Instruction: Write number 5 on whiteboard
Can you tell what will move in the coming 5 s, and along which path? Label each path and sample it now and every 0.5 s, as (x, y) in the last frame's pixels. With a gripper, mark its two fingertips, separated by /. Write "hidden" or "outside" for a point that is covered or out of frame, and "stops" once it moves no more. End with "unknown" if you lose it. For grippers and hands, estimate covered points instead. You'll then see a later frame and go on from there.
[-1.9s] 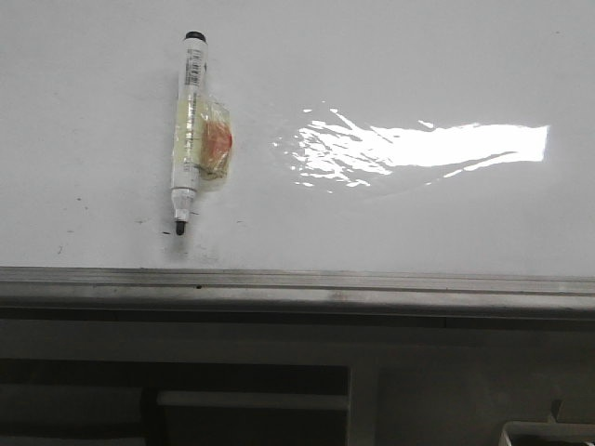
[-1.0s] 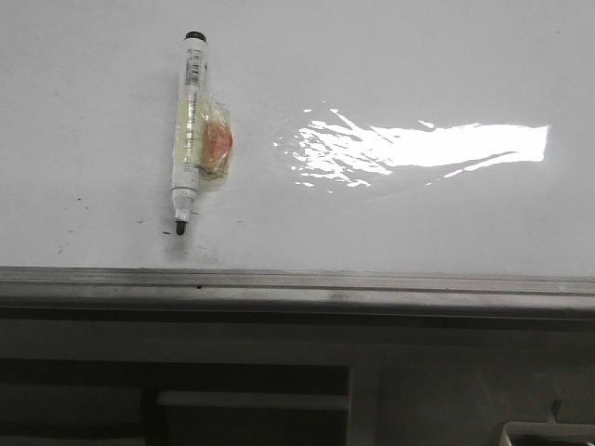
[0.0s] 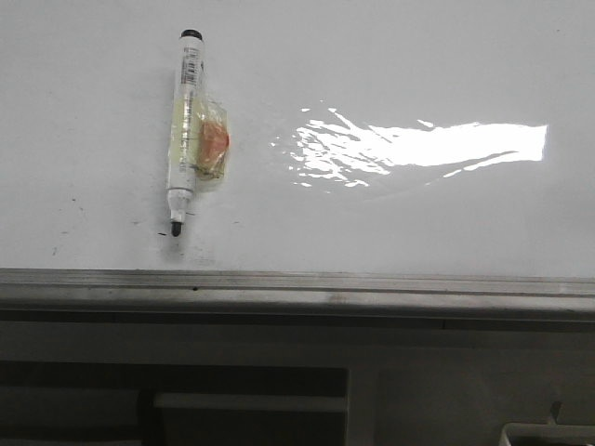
white marker with taped red magnet: (191, 134) (191, 134) (191, 134) (192, 134) (196, 133) (194, 127) (207, 151) hidden hidden (239, 134) (301, 91)
left gripper: outside outside (56, 144)/(23, 176) (184, 178)/(126, 197) (199, 207)/(172, 213) (166, 228)/(150, 208) (165, 254)/(155, 216) (185, 256)/(174, 209) (195, 263)/(185, 213) (205, 242)/(190, 189) (216, 190)/(192, 135)
right gripper: outside outside outside outside outside (433, 107)/(453, 74) (326, 110)/(348, 85) (206, 178)/(245, 151) (187, 204)/(230, 179) (200, 146)/(235, 130) (267, 90)/(297, 78)

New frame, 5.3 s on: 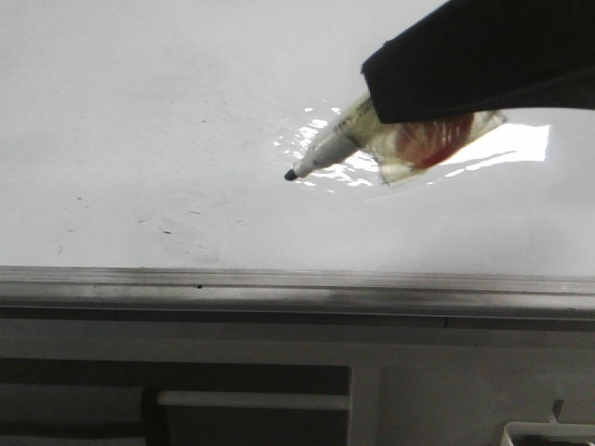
white marker with taped red magnet: (395, 110) (303, 80) (347, 66) (362, 97) (362, 124) (385, 138) (395, 163) (330, 181) (357, 109) (370, 71) (370, 81)
right gripper: (372, 95)/(395, 84) (282, 65)/(302, 61) (328, 52)/(348, 48) (343, 83)/(364, 78) (342, 111)/(364, 106) (365, 126)/(387, 119) (374, 153)/(397, 144) (308, 174)/(333, 162) (335, 99)/(359, 91) (349, 60)/(372, 54) (349, 70)/(372, 64)

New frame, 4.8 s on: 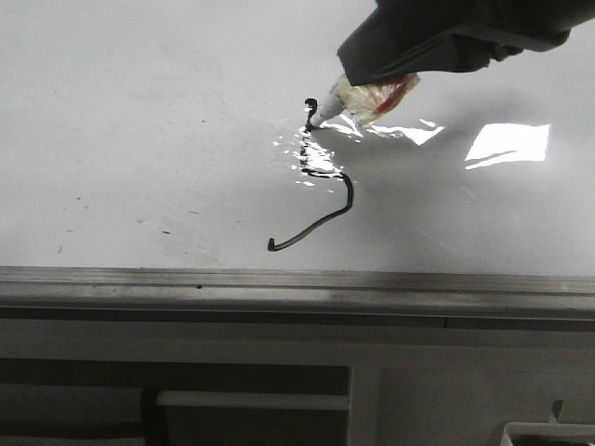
white marker with taped red magnet: (365, 79) (377, 84) (411, 67) (386, 48) (313, 81) (243, 58) (234, 55) (221, 36) (200, 24) (222, 94) (246, 133)
left gripper: outside outside outside outside (93, 91)/(72, 82) (198, 151)/(181, 111) (211, 161)/(185, 119) (215, 135)/(186, 109) (214, 96)/(184, 105) (239, 161)/(207, 170) (267, 192)/(234, 202)
right gripper: (345, 69)/(367, 62) (356, 72)/(378, 67) (390, 59)/(413, 49) (361, 42)/(390, 28) (280, 78)/(315, 59) (201, 54)/(242, 39) (187, 43)/(237, 31) (173, 0)/(246, 0) outside outside outside

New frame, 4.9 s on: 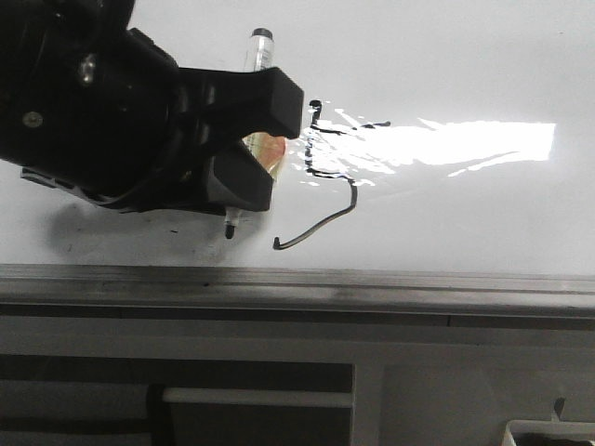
white marker with taped red magnet: (249, 135) (234, 125) (212, 129) (205, 136) stops
left gripper: (270, 194)/(237, 204) (256, 184)/(222, 194) (232, 189)/(198, 198) (233, 190)/(199, 200) (253, 175)/(160, 194) outside outside outside outside outside outside

